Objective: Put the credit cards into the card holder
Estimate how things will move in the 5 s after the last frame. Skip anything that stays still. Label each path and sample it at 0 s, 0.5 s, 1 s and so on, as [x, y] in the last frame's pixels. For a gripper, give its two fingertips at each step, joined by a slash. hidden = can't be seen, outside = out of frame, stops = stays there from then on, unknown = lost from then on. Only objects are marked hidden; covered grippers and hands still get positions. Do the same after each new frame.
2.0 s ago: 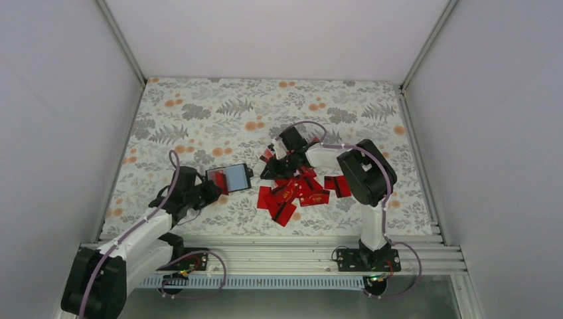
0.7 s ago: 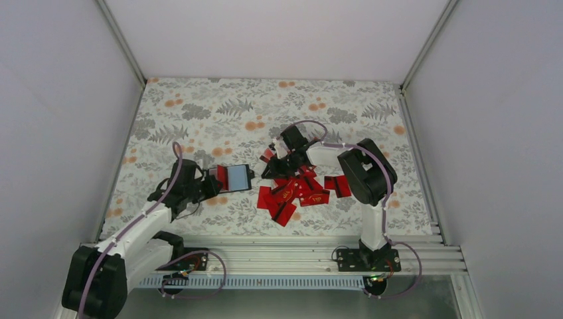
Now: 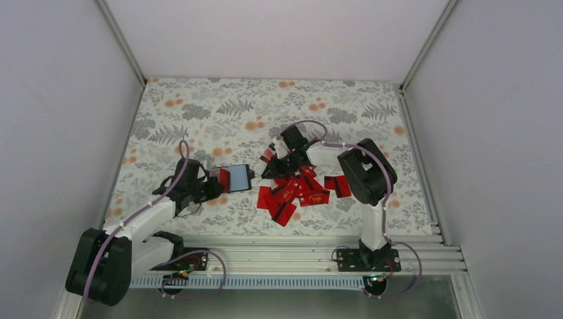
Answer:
black card holder with clear sleeves: [230, 179] [230, 179] [230, 179] [231, 179] [239, 181] [245, 182] stops
red credit card with black stripe: [224, 180] [226, 180] [222, 178] [221, 179] [230, 182] [235, 182] [238, 181] stops
robot's left gripper: [223, 187]/[224, 187] [224, 187]/[225, 187] [220, 181]/[220, 181] [219, 188]/[220, 188] [229, 190]/[229, 190] [236, 190]/[237, 190] stops
robot's right gripper: [263, 176]/[268, 177] [263, 176]/[268, 177] [263, 176]/[268, 177] [266, 178]/[270, 178] [272, 180]/[276, 180] [274, 178]/[279, 179] [276, 178]/[280, 179] [278, 180]/[282, 181] stops

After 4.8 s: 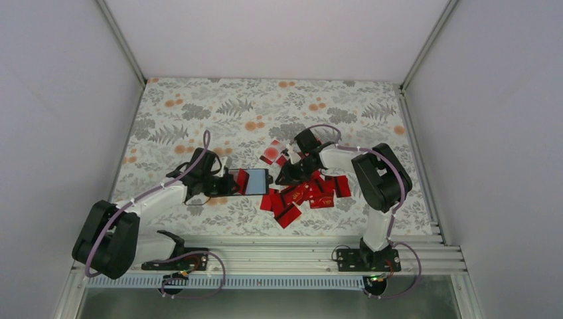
robot's right gripper: [276, 183]/[281, 184] [277, 189]/[282, 190] [273, 193]/[277, 193] [270, 192]/[274, 192] [268, 190]/[272, 191] stops

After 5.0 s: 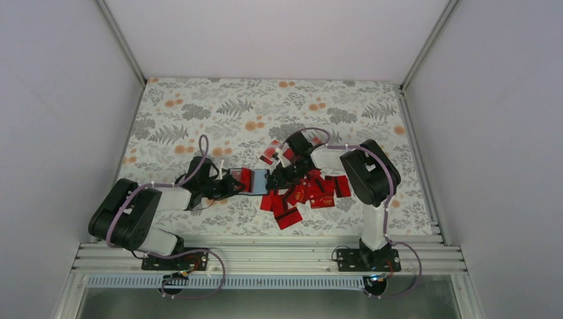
robot's left gripper: [245, 187]/[245, 187] [245, 189]/[246, 189] [238, 186]/[250, 182] [226, 182]/[245, 179] [232, 179]/[242, 179] [235, 180]/[241, 180] [237, 184]/[243, 182] [236, 184]/[242, 182] [240, 182]/[246, 180] [240, 181]/[252, 178] [240, 181]/[254, 178]
robot's right gripper: [267, 188]/[271, 189] [266, 188]/[270, 189] [265, 188]/[269, 188] [264, 186]/[268, 187] [264, 186]/[268, 186] [263, 184]/[267, 184] [259, 176]/[262, 176] stops

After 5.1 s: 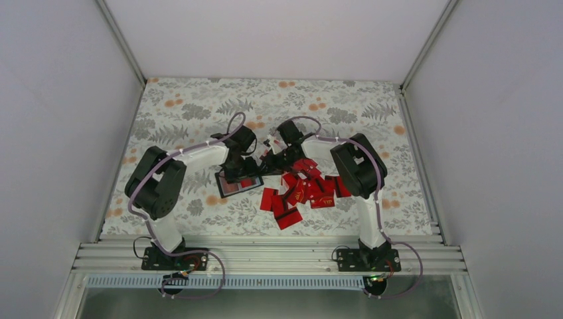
robot's left gripper: [240, 181]/[256, 177] [237, 177]/[254, 174] [230, 182]/[235, 181] [233, 182]/[236, 181] [237, 180]/[238, 180] [238, 180]/[239, 180] [239, 180]/[239, 180] [239, 180]/[239, 180] [236, 180]/[237, 180] [230, 178]/[231, 177] [217, 169]/[218, 169]
robot's right gripper: [257, 174]/[261, 174] [261, 169]/[268, 170] [257, 174]/[265, 174] [250, 177]/[257, 177] [249, 175]/[257, 176] [250, 176]/[257, 177] [249, 176]/[256, 177] [247, 175]/[254, 176] [243, 174]/[249, 175] [236, 171]/[243, 171] [227, 176]/[234, 176]

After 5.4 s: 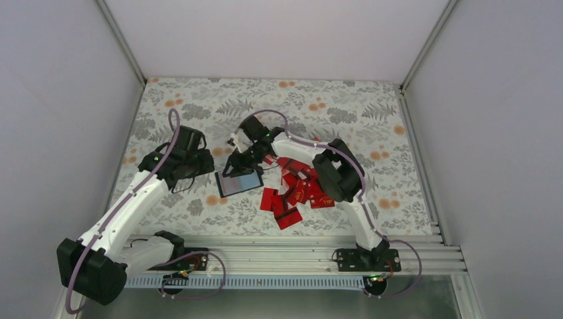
robot's left gripper: [203, 164]/[212, 161] [207, 158]/[227, 154] [260, 173]/[273, 177] [284, 172]/[294, 173] [293, 184]/[302, 186] [297, 186]/[305, 188] [297, 186]/[306, 187] [297, 186]/[305, 186] [296, 184]/[306, 184] [295, 184]/[305, 184] [298, 188]/[308, 187]
robot's right gripper: [223, 176]/[230, 176] [265, 156]/[275, 155] [302, 185]/[313, 188] [299, 199]/[308, 206] [300, 194]/[308, 202] [299, 192]/[307, 199] [301, 189]/[309, 195] [300, 189]/[306, 195] [297, 187]/[301, 190] [300, 189]/[304, 192] [301, 184]/[304, 186]

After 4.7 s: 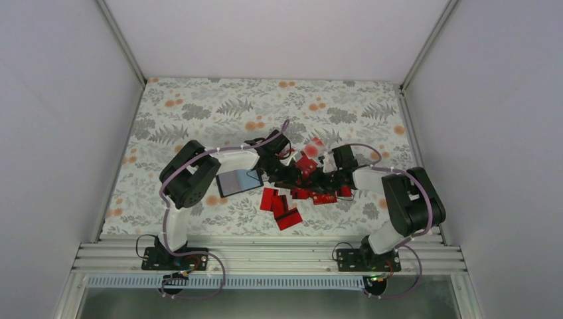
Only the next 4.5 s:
red VIP credit card: [300, 187] [299, 186] [299, 180] [297, 159] [294, 137] [294, 131] [294, 129] [271, 163] [270, 148] [248, 134]
red credit card with gold lettering: hidden hidden [295, 182] [295, 182] [295, 182] [295, 182] [295, 182] [288, 182] [275, 189] [274, 189]
robot's left gripper: [295, 189]/[305, 188] [298, 187]/[308, 187] [282, 166]/[296, 167] [265, 168]/[276, 166] [275, 150]/[278, 149] [286, 145]/[287, 144] [288, 146]/[288, 146] [269, 171]/[269, 171] [264, 162]/[265, 162] [253, 135]/[254, 135]
robot's right gripper: [301, 185]/[304, 187] [301, 183]/[302, 184] [300, 177]/[301, 178] [298, 157]/[299, 158] [297, 134]/[298, 135] [297, 131]/[297, 132] [297, 130]/[298, 132] [297, 173]/[311, 186] [292, 158]/[302, 166] [280, 120]/[284, 124]

